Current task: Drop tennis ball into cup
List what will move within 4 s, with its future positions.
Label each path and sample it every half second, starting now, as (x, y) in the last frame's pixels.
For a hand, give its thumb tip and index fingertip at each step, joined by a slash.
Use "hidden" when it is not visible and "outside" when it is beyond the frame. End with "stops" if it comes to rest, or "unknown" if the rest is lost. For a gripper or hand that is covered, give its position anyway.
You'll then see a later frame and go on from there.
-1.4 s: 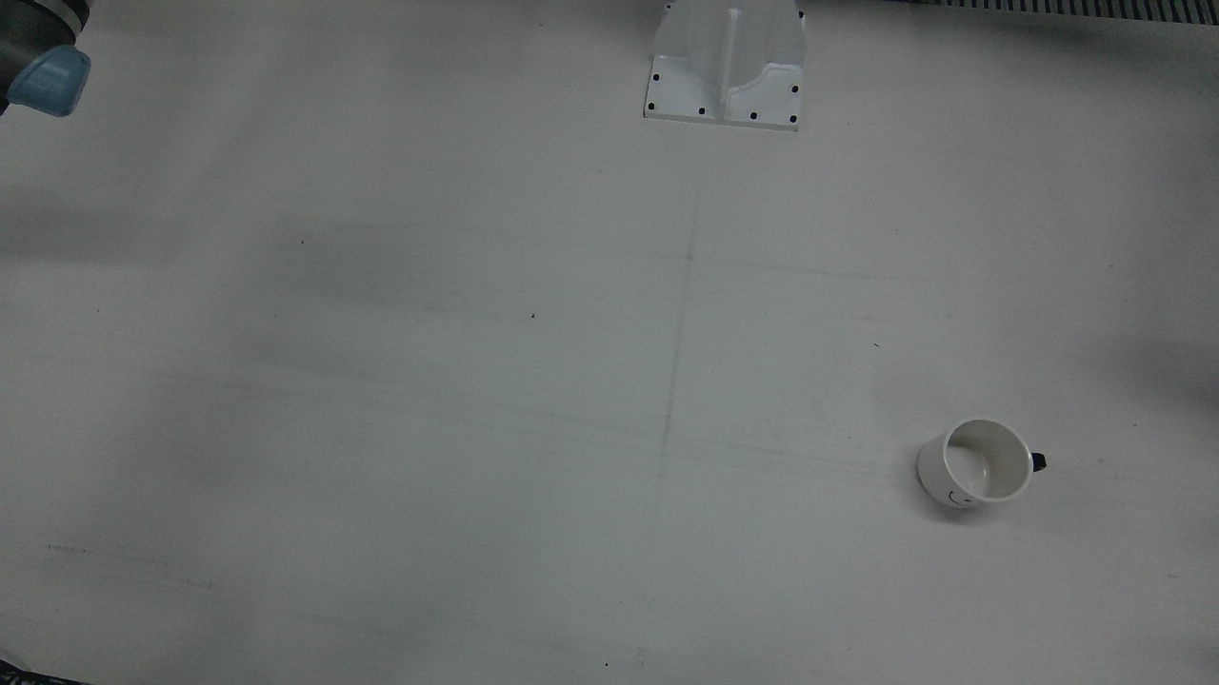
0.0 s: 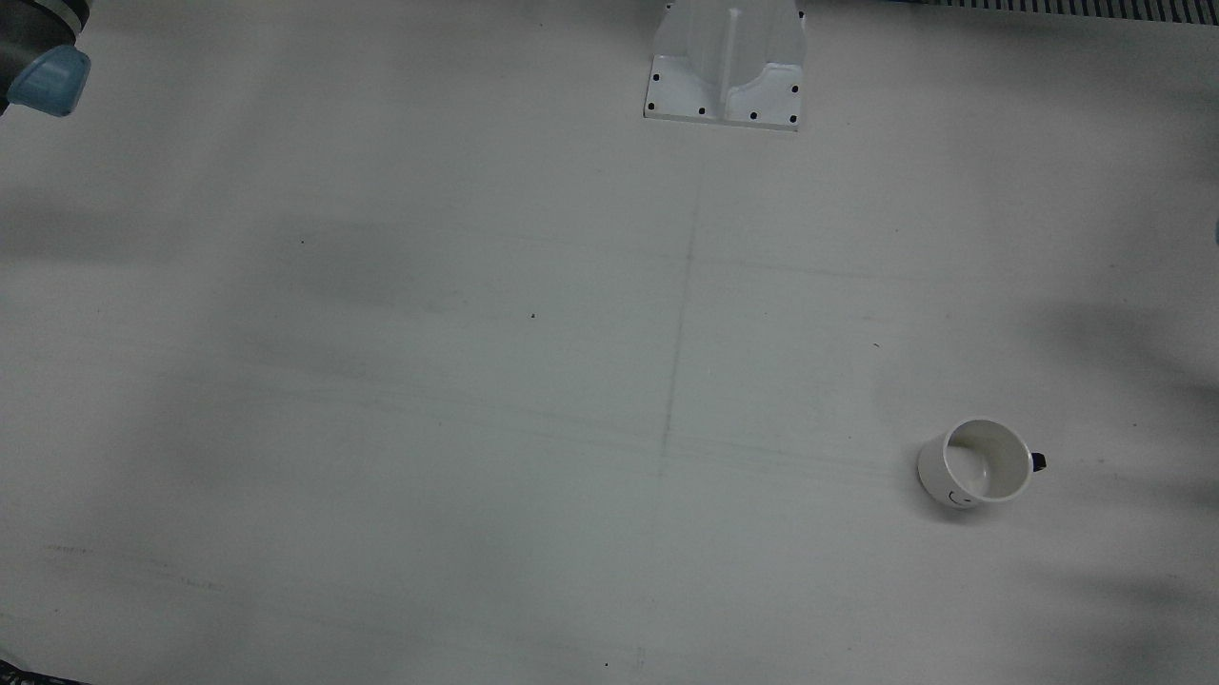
yellow tennis ball: hidden hidden (1069, 468) (1074, 463) (1081, 456) (1072, 453) (1034, 460) (995, 467) (969, 472)
five-fingered robot hand: outside outside (1032, 434)/(998, 554) (1037, 429)/(1004, 550) (1045, 421)/(1013, 544) (1049, 417)/(1019, 540) outside outside outside

